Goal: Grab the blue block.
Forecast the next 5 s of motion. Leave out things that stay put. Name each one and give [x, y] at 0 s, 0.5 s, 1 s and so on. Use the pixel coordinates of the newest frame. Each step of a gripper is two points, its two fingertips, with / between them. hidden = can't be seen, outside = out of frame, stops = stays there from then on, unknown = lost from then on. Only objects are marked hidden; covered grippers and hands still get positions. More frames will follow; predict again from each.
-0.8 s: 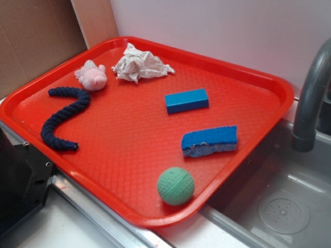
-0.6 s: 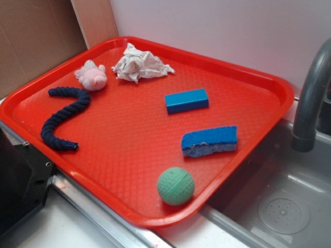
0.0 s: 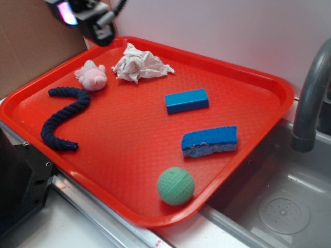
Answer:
blue rectangular block: [187, 101] [187, 101] [187, 101] [182, 99] [174, 100] [171, 101] [171, 101] [168, 102] [144, 82] hidden hidden
robot's right gripper: [77, 24]/[101, 37] [146, 61]/[169, 81] [176, 88]/[196, 111] [175, 92]/[190, 108] [147, 58]/[156, 66] [108, 17]/[117, 21] [145, 59]/[160, 76] [172, 96]/[187, 113] [152, 77]/[164, 91] [85, 3]/[107, 10] outside

